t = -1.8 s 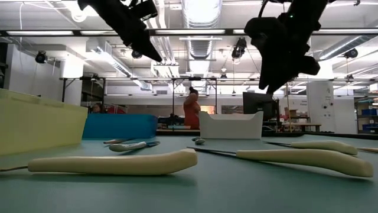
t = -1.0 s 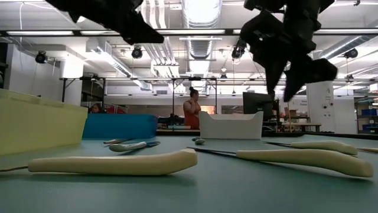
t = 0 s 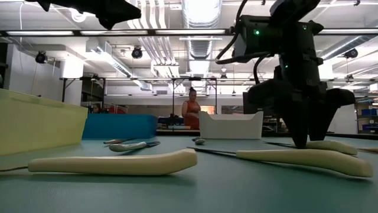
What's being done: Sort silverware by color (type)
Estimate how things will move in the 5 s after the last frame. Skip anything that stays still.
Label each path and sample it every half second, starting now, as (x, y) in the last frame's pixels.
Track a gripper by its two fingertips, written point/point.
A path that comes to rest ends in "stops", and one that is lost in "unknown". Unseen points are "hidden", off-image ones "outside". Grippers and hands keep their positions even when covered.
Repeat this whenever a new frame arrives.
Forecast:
cream-handled knife: (313, 146) (313, 146) (296, 129) (265, 107) (234, 89) (241, 88) (253, 90) (257, 96) (253, 102) (248, 104) (245, 107)
robot's right gripper: (307, 150)/(320, 150) (309, 152)/(312, 152) (292, 133)/(296, 133) (268, 109)/(270, 110) (234, 89)/(236, 90) (237, 88)/(237, 87) (246, 92)/(246, 91) (256, 99)/(256, 98) (256, 103)/(255, 103) (251, 105)/(250, 104) (247, 107)/(247, 107)

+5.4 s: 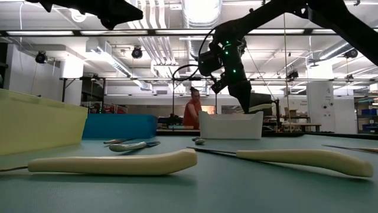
cream-handled knife: (245, 111) (245, 111) (239, 118) (238, 120) stops
robot's left gripper: (143, 16)/(142, 13) (143, 16)/(142, 13) (143, 16)/(142, 13) (142, 17)/(142, 14) (144, 37)/(145, 33) (151, 62)/(152, 58) (134, 75)/(138, 70) (128, 84)/(133, 81) (133, 91)/(138, 89) (131, 105)/(137, 104) (125, 116)/(135, 116)
robot's right gripper: (248, 112)/(247, 111) (247, 112)/(247, 111) (246, 112)/(246, 111) (237, 92)/(238, 92) (225, 60)/(226, 61) (225, 66)/(226, 68) (224, 70)/(224, 69) (226, 69)/(226, 69) (235, 76)/(235, 75) (236, 67)/(237, 67) (239, 72)/(239, 72)

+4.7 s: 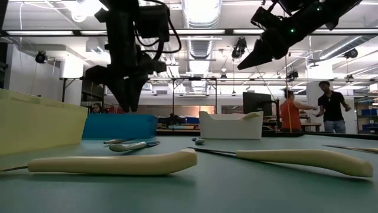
copper-colored knife: (119, 141) (119, 141) (119, 141) (119, 141) (119, 141) (118, 141) (122, 140) (132, 140) (134, 133) (131, 114) (129, 95)
robot's left gripper: (128, 113)/(134, 112) (124, 117)/(136, 117) (122, 130)/(133, 132) (123, 135)/(134, 138) (124, 140)/(136, 143) (129, 141)/(136, 142) (141, 142)/(142, 142) (146, 141)/(146, 141) (150, 130)/(150, 130) (154, 112)/(154, 112) (154, 88)/(154, 88)

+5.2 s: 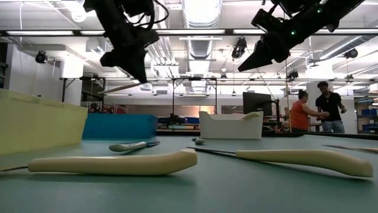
copper-colored knife: (128, 86) (121, 93) (114, 100) (116, 110) hidden hidden hidden hidden hidden hidden hidden
robot's left gripper: (145, 82)/(145, 82) (130, 82)/(130, 82) (124, 101)/(124, 101) (122, 112)/(122, 112) (123, 116)/(123, 116) (124, 121)/(124, 121) (126, 121)/(126, 121) (126, 121)/(126, 121) (126, 121)/(126, 121) (127, 120)/(126, 121) (132, 109)/(132, 110)

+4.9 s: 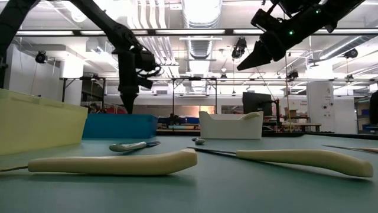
robot's left gripper: (131, 113)/(131, 114) (148, 86)/(149, 87) (150, 64)/(150, 62) (144, 67)/(144, 63) (147, 57)/(146, 53) (134, 69)/(134, 64) (134, 69)/(135, 64) (147, 56)/(149, 48) (139, 56)/(142, 46) (147, 67)/(153, 56) (139, 79)/(148, 72)
robot's right gripper: (237, 70)/(237, 70) (237, 70)/(238, 70) (236, 86)/(238, 88) (215, 81)/(217, 83) (202, 79)/(205, 81) (197, 95)/(201, 97) (200, 116)/(204, 116) (216, 114)/(220, 113) (233, 97)/(236, 96) (247, 75)/(250, 74) (260, 66)/(262, 65)

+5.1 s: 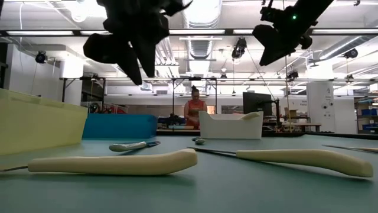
robot's left gripper: (140, 84)/(150, 77) (135, 111)/(146, 109) (137, 119)/(149, 118) (133, 136)/(150, 137) (136, 138)/(151, 139) (137, 143)/(153, 145) (139, 149)/(150, 149) (142, 149)/(149, 150) (143, 147)/(150, 148) (144, 141)/(151, 141) (138, 143)/(151, 144)

